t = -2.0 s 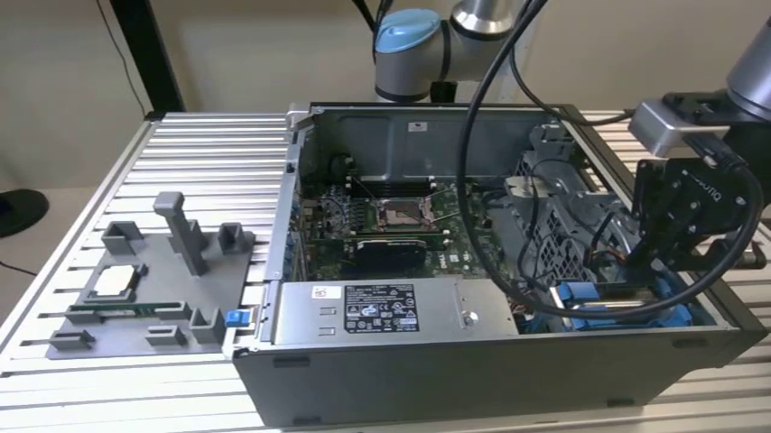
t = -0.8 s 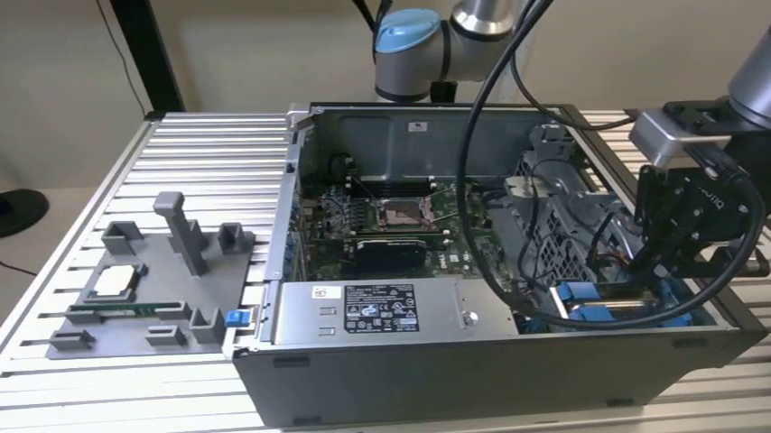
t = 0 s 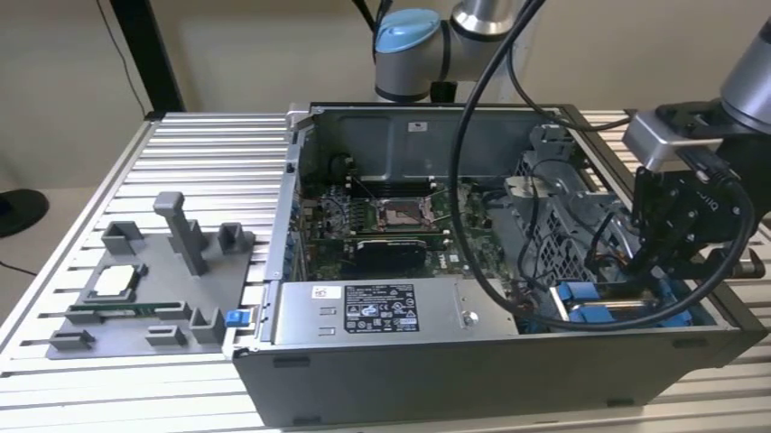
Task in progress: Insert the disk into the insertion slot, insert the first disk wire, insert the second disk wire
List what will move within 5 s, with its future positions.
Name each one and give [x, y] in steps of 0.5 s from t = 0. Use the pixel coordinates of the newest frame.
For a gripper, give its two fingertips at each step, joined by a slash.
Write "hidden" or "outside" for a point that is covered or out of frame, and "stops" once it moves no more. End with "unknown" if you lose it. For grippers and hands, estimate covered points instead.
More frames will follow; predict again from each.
gripper: [638, 276]/[638, 276] [637, 276]/[637, 276] [636, 276]/[636, 276] [636, 276]/[636, 276] [636, 276]/[636, 276] [635, 277]/[635, 277] [632, 280]/[632, 280] [630, 283]/[630, 283] [629, 284]/[629, 284] [615, 244]/[661, 312] [623, 232]/[672, 301]

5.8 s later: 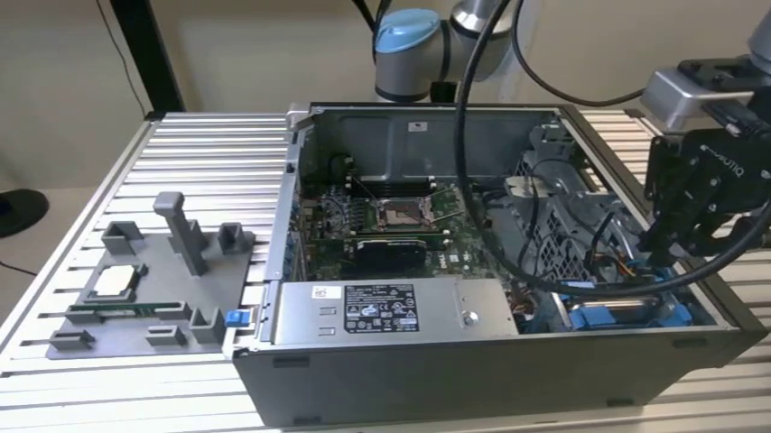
gripper: [636, 213]/[690, 283] [646, 212]/[702, 281] [642, 201]/[695, 266] [635, 190]/[685, 251] [637, 190]/[688, 249] [637, 189]/[688, 247] [651, 220]/[658, 228] [654, 226]/[654, 226] [637, 191]/[688, 249] [636, 196]/[686, 254] [634, 200]/[684, 257]

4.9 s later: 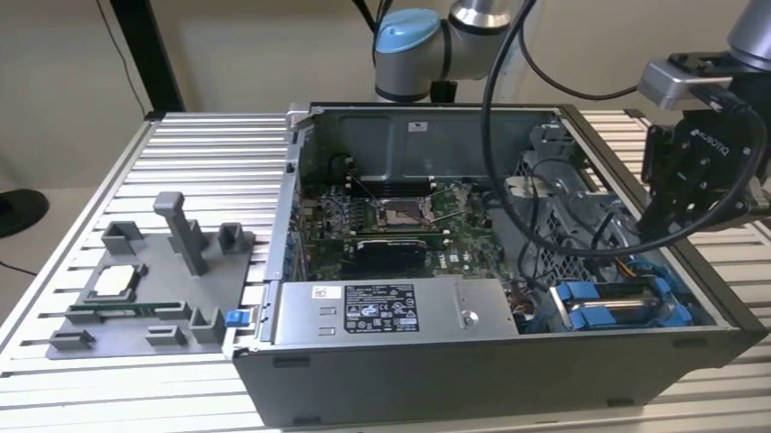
gripper: [634, 199]/[685, 256] [632, 202]/[681, 258] [647, 237]/[647, 237] [648, 237]/[648, 237] [649, 236]/[649, 236] [642, 238]/[642, 238] [632, 243]/[632, 243] [627, 249]/[627, 249] [626, 255]/[626, 255] stops

